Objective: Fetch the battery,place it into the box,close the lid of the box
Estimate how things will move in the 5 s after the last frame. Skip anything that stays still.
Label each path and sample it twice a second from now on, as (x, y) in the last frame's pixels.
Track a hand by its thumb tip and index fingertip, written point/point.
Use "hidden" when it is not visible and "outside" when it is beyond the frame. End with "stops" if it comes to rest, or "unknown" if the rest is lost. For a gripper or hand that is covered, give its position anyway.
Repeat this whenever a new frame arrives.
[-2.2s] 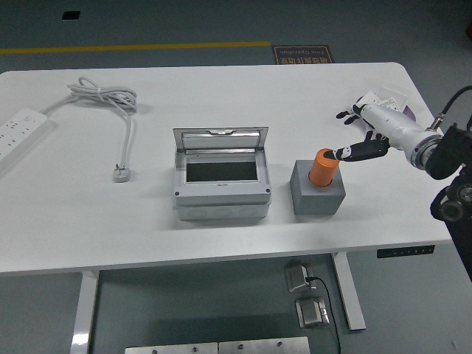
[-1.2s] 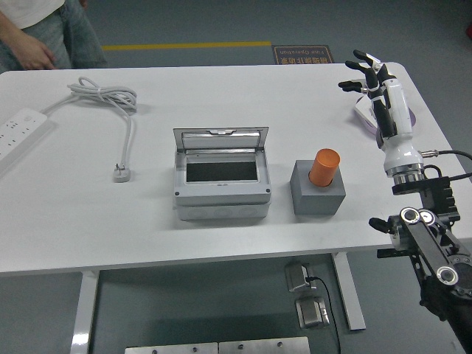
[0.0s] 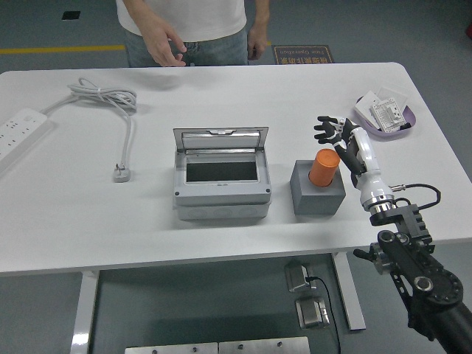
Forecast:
robot hand: (325, 125)/(319, 119) (312, 133)/(316, 119) (311, 137)/(316, 122) (311, 142)/(319, 125) (308, 150)/(318, 132) (303, 158)/(316, 138) (304, 159)/(316, 139) (310, 157)/(315, 142) (315, 156)/(315, 144) stops
human hand on the left: (184, 50)/(184, 64) (189, 63)/(186, 76) (174, 76)/(166, 96) (176, 78)/(169, 101) (176, 78)/(168, 100) (178, 85)/(170, 103) (180, 87)/(171, 104) (179, 88)/(172, 104) (181, 87)/(172, 105) (188, 83)/(173, 104) (192, 80)/(173, 104)
human hand on the right: (250, 56)/(256, 59) (273, 56)/(281, 63) outside outside outside (248, 83)/(270, 102) (247, 84)/(271, 102) (252, 84)/(272, 102) (252, 79)/(273, 101) (244, 71)/(273, 101) (244, 69)/(272, 101)

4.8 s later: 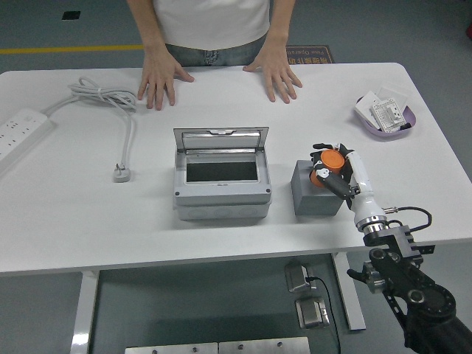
orange cylindrical battery: (327, 168) (329, 169) (331, 171) (333, 169) (338, 158) (347, 127) (334, 110) (306, 109) (286, 121) (283, 134) (279, 126)
robot hand: (316, 155)/(314, 146) (320, 153)/(316, 147) (322, 152)/(317, 149) (324, 149)/(318, 145) (328, 137)/(323, 133) (334, 107)/(328, 101) (313, 88)/(306, 83) (281, 94)/(274, 90) (259, 112)/(252, 108) (258, 119)/(251, 116) (252, 122)/(245, 118)

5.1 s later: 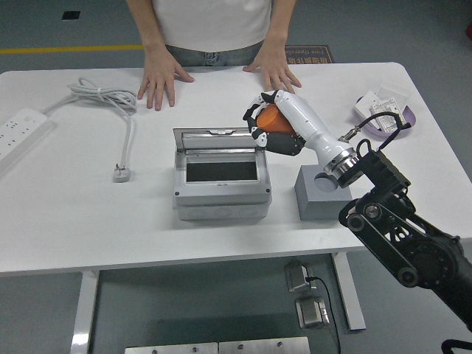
orange cylindrical battery: (279, 124) (260, 133) (247, 134) (244, 135) (245, 133) (241, 139) (240, 145) (240, 149) (240, 152) (240, 156) (241, 156)
robot hand: (251, 122)/(244, 118) (235, 140)/(229, 133) (221, 141)/(216, 135) (219, 143)/(214, 136) (219, 140)/(215, 134) (216, 145)/(211, 138) (214, 152)/(210, 144) (214, 156)/(210, 148) (214, 158)/(210, 150) (214, 162)/(210, 153) (214, 162)/(211, 154)
human hand on the right: (244, 69)/(272, 101) (244, 69)/(272, 101) (232, 93)/(251, 105) (238, 102)/(257, 110) (235, 102)/(251, 114) (232, 106)/(242, 123) (236, 108)/(244, 131) (237, 109)/(244, 135) (237, 108)/(244, 136) stops

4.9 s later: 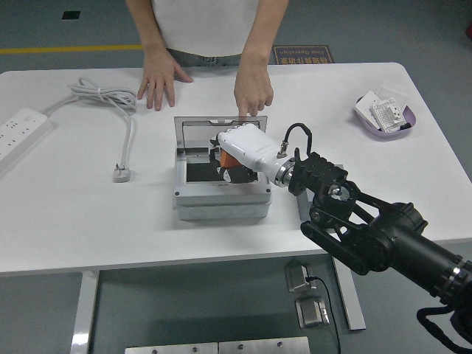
orange cylindrical battery: (241, 157) (241, 154) (242, 158) (244, 167) hidden hidden hidden hidden hidden hidden hidden
robot hand: (215, 163)/(212, 154) (214, 159)/(211, 151) (215, 163)/(210, 151) (214, 174)/(207, 148) (211, 175)/(207, 146) (205, 166)/(209, 138) (216, 123)/(224, 96) (218, 117)/(229, 91) (222, 122)/(232, 96) (225, 134)/(235, 109) (223, 152)/(233, 125)
human hand on the left: (192, 80)/(173, 105) (192, 80)/(173, 105) (192, 80)/(173, 105) (192, 80)/(173, 105) (192, 81)/(173, 105) (195, 93)/(183, 111) (212, 113)/(206, 142) (211, 108)/(207, 142) stops

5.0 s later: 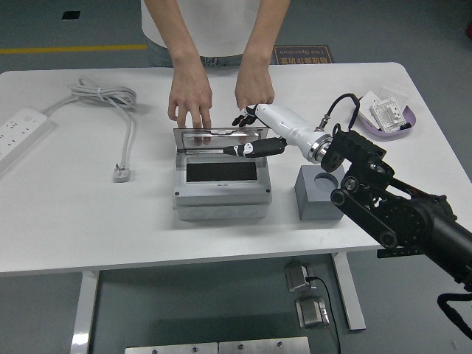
transparent hinged box lid: (221, 139) (221, 144) (219, 148) (219, 155) (220, 165) stops
robot hand: (223, 150)/(233, 124) (221, 167)/(229, 136) (219, 177)/(227, 146) (219, 188)/(225, 156) (220, 191)/(226, 159) (230, 177)/(237, 145) (259, 147)/(270, 115) (323, 86)/(334, 57) (392, 45)/(399, 23) (421, 42)/(425, 21) (427, 42)/(433, 18)
human hand on the left: (209, 109)/(207, 142) (209, 109)/(207, 142) (209, 109)/(207, 143) (209, 109)/(207, 143) (213, 106)/(208, 142) (132, 50)/(124, 67) outside outside outside outside outside
human hand on the right: (239, 107)/(243, 141) (239, 107)/(243, 140) (239, 108)/(243, 139) (239, 108)/(242, 140) (241, 109)/(243, 140) (195, 78)/(197, 97) (78, 65)/(70, 78) outside outside outside outside

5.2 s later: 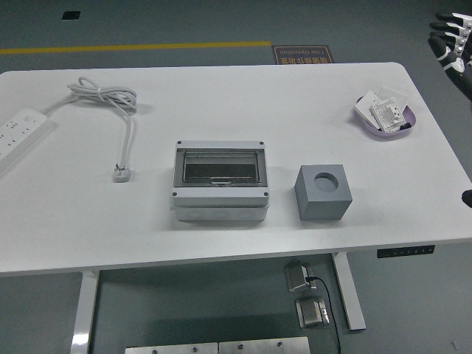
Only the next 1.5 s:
robot hand: (431, 40)/(437, 15) (451, 32)/(442, 8) (470, 36)/(457, 11) (471, 42)/(462, 17)

